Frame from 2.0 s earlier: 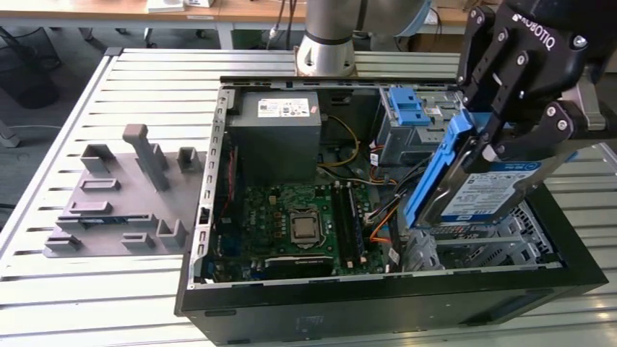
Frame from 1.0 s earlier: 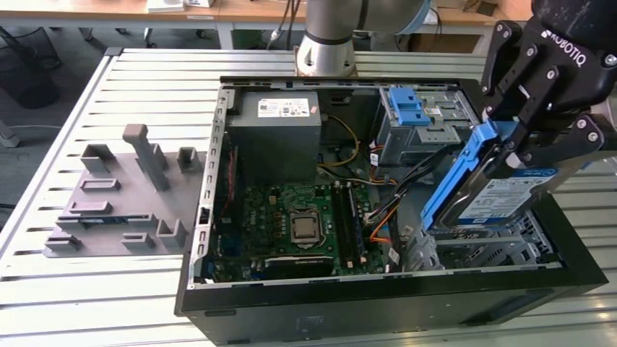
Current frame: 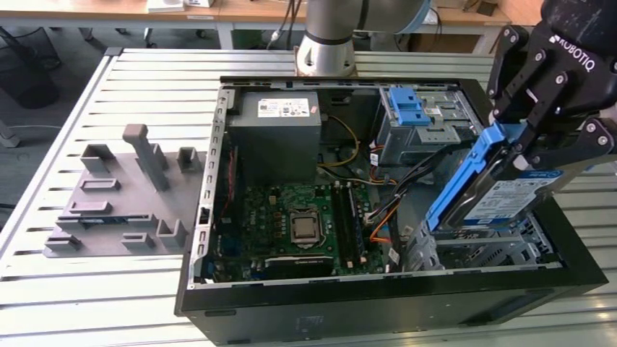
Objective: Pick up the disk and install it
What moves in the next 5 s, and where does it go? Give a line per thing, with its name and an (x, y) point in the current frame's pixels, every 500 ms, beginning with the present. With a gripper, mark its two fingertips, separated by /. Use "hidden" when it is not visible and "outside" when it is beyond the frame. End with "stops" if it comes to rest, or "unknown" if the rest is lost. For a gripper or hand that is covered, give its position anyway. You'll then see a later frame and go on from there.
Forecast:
hard disk in blue caddy: (512, 179) (512, 181) (512, 184) (511, 186) (511, 186) (511, 186) (511, 186) (510, 186) (509, 187) (508, 188) (506, 192)
gripper: (488, 151)/(501, 173) (489, 153)/(502, 175) (488, 156)/(501, 178) (487, 159)/(500, 181) (487, 160)/(499, 182) (488, 158)/(500, 181) (488, 158)/(500, 181) (487, 158)/(500, 181) (485, 158)/(497, 181) (484, 160)/(497, 182) (481, 165)/(492, 187)

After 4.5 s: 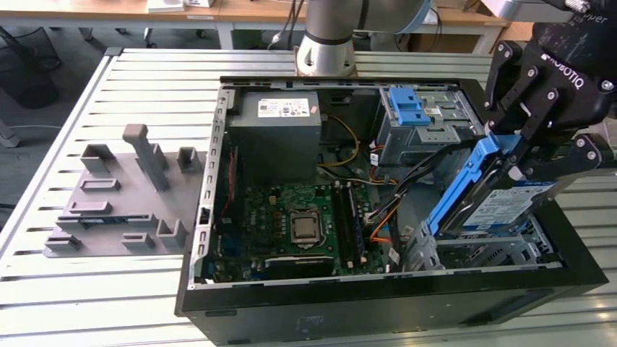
hard disk in blue caddy: (508, 188) (506, 192) (503, 196) (501, 200) (498, 204) (494, 208) (491, 212) (486, 216) (480, 223) (473, 231) (466, 240)
gripper: (484, 160)/(497, 182) (481, 165)/(492, 187) (477, 171)/(488, 193) (473, 176)/(484, 198) (470, 182)/(480, 203) (466, 187)/(476, 208) (463, 192)/(473, 213) (460, 197)/(469, 218) (458, 200)/(467, 222) stops

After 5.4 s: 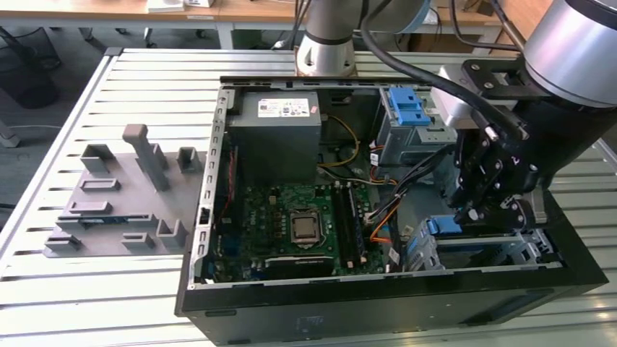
gripper: (457, 202)/(466, 223) (458, 212)/(460, 219) (458, 216)/(458, 217) (458, 217)/(458, 217) (458, 217)/(458, 217) (458, 217)/(458, 217) (463, 217)/(463, 217) (478, 216)/(478, 217) (495, 216)/(496, 216) (504, 214)/(504, 214) (504, 209)/(504, 209)

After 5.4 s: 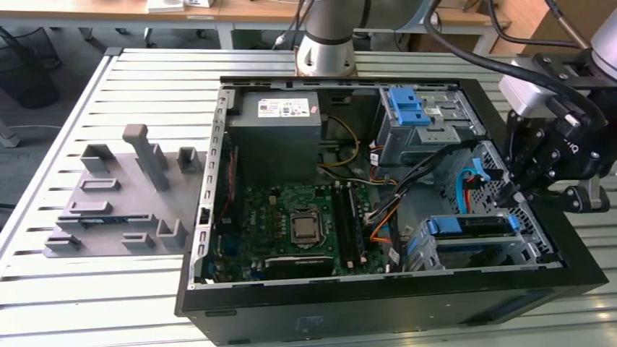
gripper: (506, 203)/(506, 203) (504, 196)/(504, 196) (501, 187)/(501, 188) (499, 179)/(499, 180) (496, 171)/(497, 172) (495, 169)/(495, 169) (494, 167)/(497, 171) (492, 164)/(497, 173) (490, 162)/(497, 176) (489, 165)/(496, 178) (489, 170)/(496, 182)

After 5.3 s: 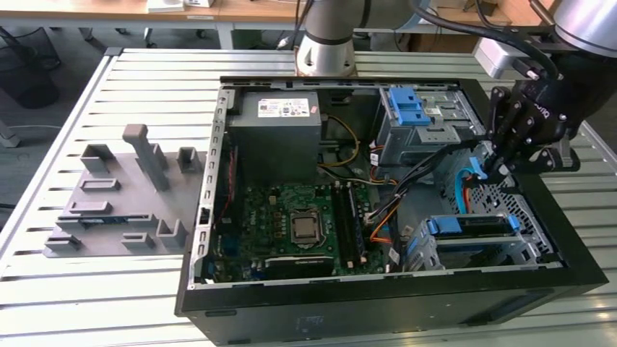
black power cable connector: (489, 178) (488, 178) (487, 178) (488, 185) (491, 194) (493, 201) (493, 206) (494, 209) (495, 211) stops
gripper: (491, 174)/(493, 179) (490, 174)/(492, 178) (488, 173)/(491, 177) (490, 179)/(492, 184) (494, 193)/(496, 198) (494, 197)/(496, 202) (494, 202)/(496, 207) (495, 204)/(497, 209) (494, 207)/(497, 212) stops

